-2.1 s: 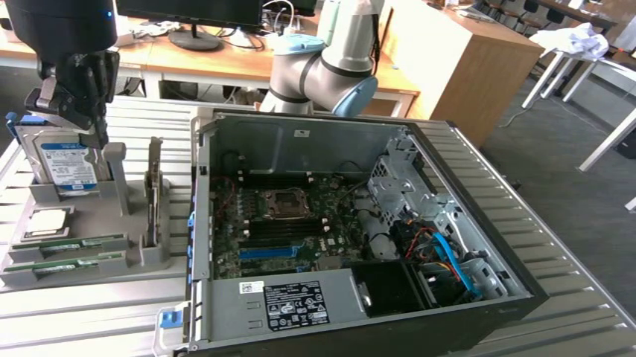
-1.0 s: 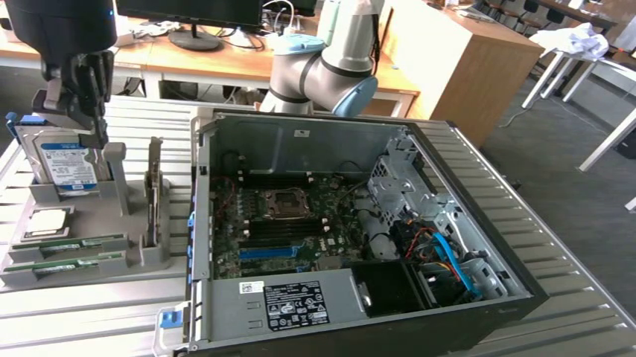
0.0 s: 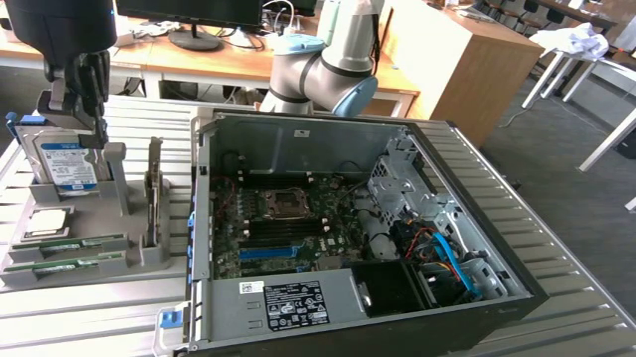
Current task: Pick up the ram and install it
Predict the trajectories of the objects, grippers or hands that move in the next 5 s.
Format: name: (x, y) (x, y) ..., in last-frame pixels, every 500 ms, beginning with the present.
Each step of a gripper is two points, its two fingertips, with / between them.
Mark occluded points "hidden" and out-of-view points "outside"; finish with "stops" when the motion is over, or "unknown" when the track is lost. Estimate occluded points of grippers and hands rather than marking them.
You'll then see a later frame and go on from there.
gripper: (95, 147)/(95, 147) (95, 147)/(95, 147) (95, 147)/(95, 147) (97, 143)/(93, 152) (98, 139)/(90, 156) (98, 139)/(90, 156) (96, 139)/(87, 157) (93, 141)/(85, 159) (91, 143)/(83, 160) stops

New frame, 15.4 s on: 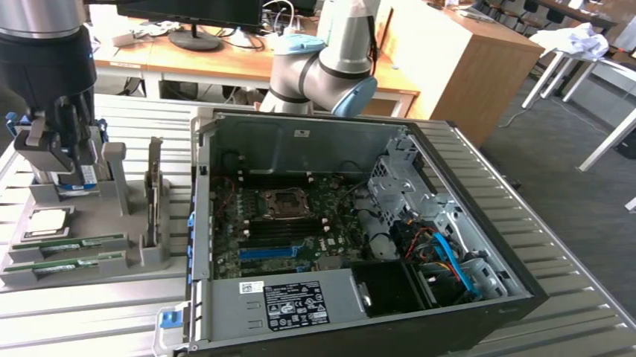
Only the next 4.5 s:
gripper: (83, 167)/(75, 185) (83, 167)/(74, 185) (82, 168)/(74, 186) (81, 169)/(73, 187) (78, 169)/(69, 188) (75, 170)/(66, 188) (70, 171)/(61, 189) (65, 171)/(56, 190) stops

